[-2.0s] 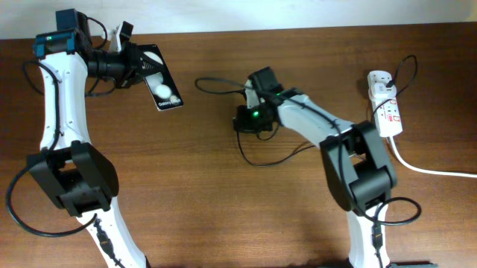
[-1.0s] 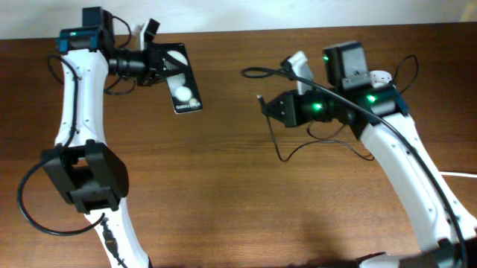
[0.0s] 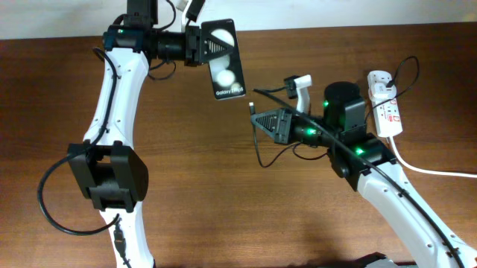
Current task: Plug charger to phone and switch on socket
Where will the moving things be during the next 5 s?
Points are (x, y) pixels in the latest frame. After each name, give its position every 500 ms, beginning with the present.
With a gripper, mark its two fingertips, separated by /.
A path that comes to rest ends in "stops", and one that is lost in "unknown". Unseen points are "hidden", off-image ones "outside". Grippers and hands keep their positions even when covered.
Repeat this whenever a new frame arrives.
black smartphone: (224, 60) (229, 59) (234, 59) (236, 60) stops
robot's left gripper: (232, 48)/(232, 47) (237, 46)/(237, 46) (242, 48)/(242, 48) (243, 49)/(243, 48) (246, 50)/(247, 49) stops
robot's right gripper: (251, 118)/(252, 118) (242, 119)/(242, 119) (242, 118)/(242, 118) (243, 117)/(244, 117) stops

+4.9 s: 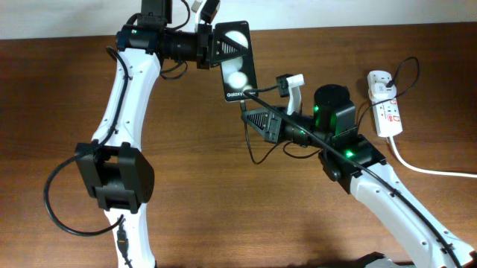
black smartphone: (236, 62) (237, 63) (239, 64) (240, 65) (233, 83) (227, 99) (228, 112) (229, 125) (232, 130) (234, 133) (235, 134)
robot's left gripper: (246, 52)/(246, 51) (247, 52)/(248, 52) (249, 53)/(249, 53) (249, 54)/(249, 53) (236, 73)/(237, 73) (235, 95)/(236, 95) (235, 107)/(236, 106) (233, 116)/(234, 116) (240, 126)/(241, 125) (237, 126)/(242, 125) (233, 128)/(243, 125)
robot's right gripper: (245, 114)/(245, 114) (245, 113)/(245, 113) (246, 116)/(247, 116) (246, 119)/(254, 119) (247, 131)/(260, 131) (252, 136)/(267, 137) (256, 140)/(271, 141) stops

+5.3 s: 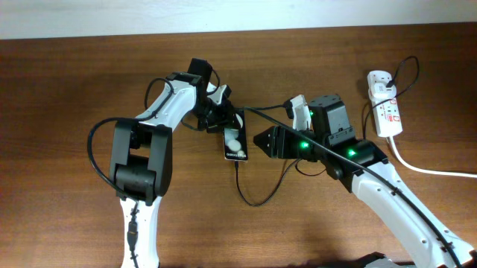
robot's left gripper: (230, 131)/(240, 128) (220, 130)/(231, 128) (208, 118)/(219, 116) (174, 76)/(186, 74) (159, 64)/(175, 62) (152, 61)/(171, 59) (139, 62)/(184, 58) stops
robot's right gripper: (256, 140)/(271, 140) (256, 140)/(271, 140) (256, 140)/(271, 140) (256, 140)/(271, 140) (278, 139)/(295, 141) (364, 110)/(381, 118) (419, 113)/(419, 113) (421, 102)/(421, 102) (428, 99)/(428, 99) (413, 102)/(413, 102) (402, 97)/(402, 97)

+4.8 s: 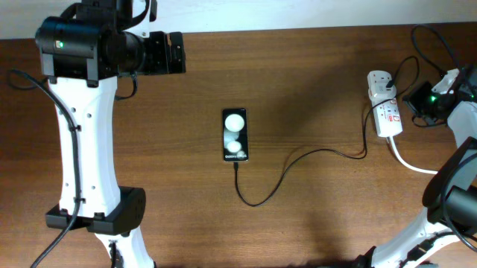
robot's right gripper: (404, 98)/(404, 98) (397, 102)/(397, 102) (396, 102)/(396, 102) (394, 99)/(394, 99) (393, 99)/(393, 99) (391, 101)/(391, 101) (390, 101)/(390, 101) (406, 105)/(406, 105) (402, 77)/(402, 77) (335, 127)/(369, 123) (335, 127)/(370, 123)

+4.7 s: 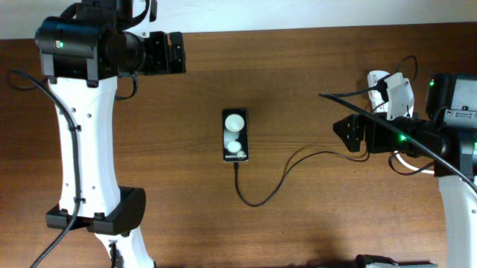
robot's left gripper: (139, 62)/(184, 58) (139, 62)/(184, 58) (139, 62)/(184, 58) (139, 62)/(184, 58) (139, 62)/(184, 58) (139, 62)/(184, 58) (139, 62)/(184, 58) (139, 62)/(184, 58) (134, 72)/(179, 68) (126, 119)/(169, 115) (121, 155)/(163, 153)
robot's right gripper: (335, 127)/(370, 123) (335, 127)/(370, 123) (349, 112)/(391, 102) (341, 140)/(385, 126) (324, 162)/(364, 148) (321, 169)/(359, 156) stops

